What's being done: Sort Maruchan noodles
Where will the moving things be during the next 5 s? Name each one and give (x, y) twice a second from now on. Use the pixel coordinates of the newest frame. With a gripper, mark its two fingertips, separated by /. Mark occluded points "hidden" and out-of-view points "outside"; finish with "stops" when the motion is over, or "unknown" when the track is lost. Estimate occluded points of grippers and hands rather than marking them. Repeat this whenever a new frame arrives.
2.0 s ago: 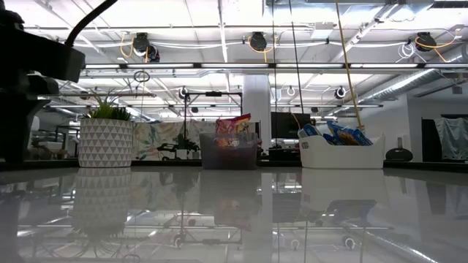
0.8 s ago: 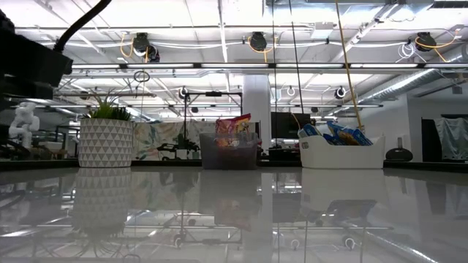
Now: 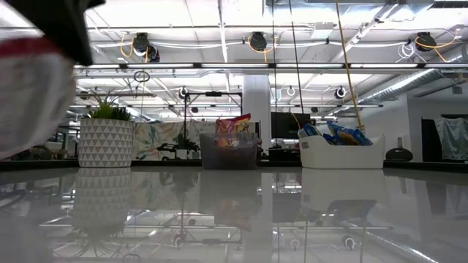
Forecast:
red and yellow Maruchan noodle packet: (26, 96) (124, 79) (159, 72) (168, 44) (182, 14) (194, 11) (194, 25) (196, 34) (195, 34) (191, 31) (190, 27)
robot's left gripper: (84, 73)/(84, 73) (159, 35)/(159, 35) (184, 56)/(184, 56) (181, 11)/(181, 11) outside outside outside outside outside outside outside
robot's right gripper: outside outside outside outside/(221, 6) (215, 4)/(232, 18) (210, 16)/(227, 32) (204, 18)/(221, 35) (188, 35)/(208, 46) (194, 34)/(208, 38) (198, 30)/(207, 31) (199, 18)/(206, 20)

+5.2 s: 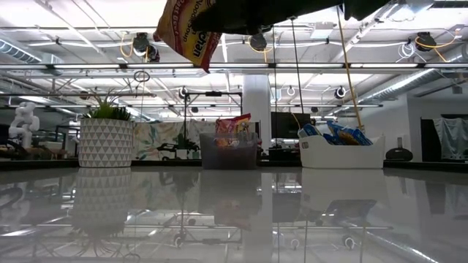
red and yellow Maruchan noodle packet: (190, 27) (208, 41) (224, 64) (234, 91) (230, 108) (234, 119) (234, 125) (225, 128) stops
robot's left gripper: outside outside (129, 1)/outside (108, 20)/(113, 17) (90, 16)/(92, 10) (89, 16)/(92, 9) (90, 16)/(92, 10) (115, 21)/(119, 20) (147, 26)/(150, 30) (179, 29)/(185, 30) (210, 19)/(211, 17)
robot's right gripper: (199, 23)/(206, 24) (211, 39)/(217, 40) (224, 65)/(228, 66) (241, 91)/(244, 90) (231, 106)/(234, 103) (236, 115)/(239, 110) (232, 102)/(237, 97) (239, 70)/(243, 67) (280, 34)/(281, 39) (319, 44)/(315, 52) (336, 58)/(334, 59)

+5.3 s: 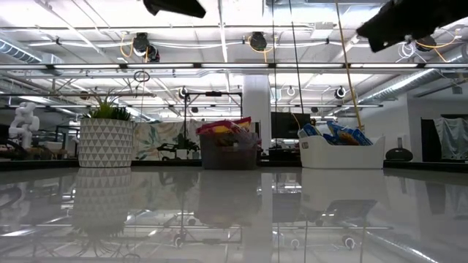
robot's left gripper: (206, 16)/(206, 16) (192, 36)/(192, 35) (173, 37)/(173, 37) (169, 49)/(169, 49) (169, 50)/(169, 50) (171, 51)/(171, 51) (143, 79)/(143, 79) (114, 69)/(113, 69) (106, 76)/(105, 76) (106, 78)/(106, 78) (106, 80)/(106, 80)
robot's right gripper: (357, 31)/(356, 31) (394, 4)/(394, 4) (401, 15)/(401, 15) (403, 37)/(403, 37) (433, 26)/(433, 26) (429, 39)/(429, 39) (406, 73)/(406, 73) (405, 55)/(405, 55) (398, 58)/(398, 58) (385, 61)/(385, 61) (376, 64)/(376, 64)

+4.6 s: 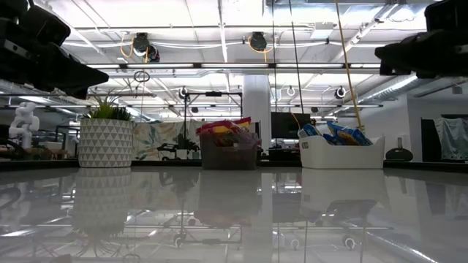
robot's left gripper: (107, 79)/(106, 79) (105, 84)/(105, 84) (106, 85)/(105, 85) (107, 77)/(107, 76) (95, 70)/(95, 70) (94, 67)/(94, 67) (104, 71)/(104, 71) (108, 61)/(108, 61) (111, 64)/(111, 64) (112, 65)/(111, 65) (112, 61)/(112, 61)
robot's right gripper: (381, 63)/(381, 63) (380, 62)/(380, 62) (380, 63)/(380, 63) (400, 50)/(400, 50) (390, 54)/(390, 54) (379, 61)/(379, 61) stops

